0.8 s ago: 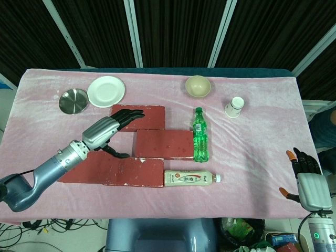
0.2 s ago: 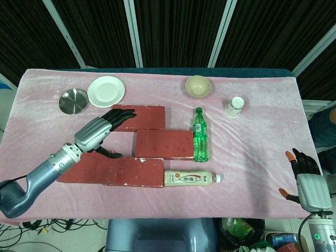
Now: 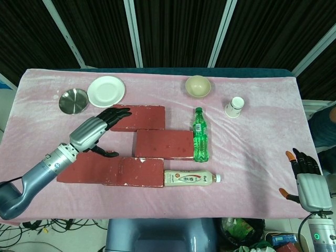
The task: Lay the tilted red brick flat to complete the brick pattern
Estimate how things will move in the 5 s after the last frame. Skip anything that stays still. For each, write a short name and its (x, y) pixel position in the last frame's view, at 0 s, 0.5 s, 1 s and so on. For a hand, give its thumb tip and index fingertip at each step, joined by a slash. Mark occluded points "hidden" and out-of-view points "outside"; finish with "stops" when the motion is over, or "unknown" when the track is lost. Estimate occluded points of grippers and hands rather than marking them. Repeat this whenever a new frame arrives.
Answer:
red brick: (88, 167) (88, 167) (88, 167) (88, 167) (88, 167) (88, 167) (88, 167) (89, 166) (88, 162) (86, 151) (94, 135)
left robot hand: (118, 154)/(131, 113) (82, 155)/(94, 114) (53, 176)/(63, 138) (66, 182)/(78, 145) (71, 183)/(84, 147) (76, 183)/(89, 148) (79, 182)/(92, 148) (80, 182)/(93, 148) (80, 178)/(92, 145) (78, 168)/(89, 135) (84, 150)/(100, 118)

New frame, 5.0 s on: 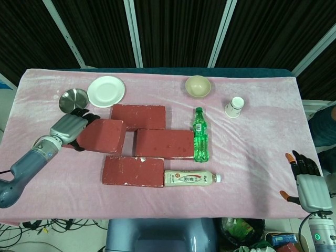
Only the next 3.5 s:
red brick: (94, 135) (94, 138) (99, 138) (104, 139) (108, 141) stops
left robot hand: (84, 150)/(100, 118) (88, 152)/(102, 121) (94, 152)/(106, 122) (99, 153)/(111, 123) (103, 155)/(115, 124) (105, 157)/(116, 124) (102, 152)/(113, 117) (67, 165)/(71, 127)

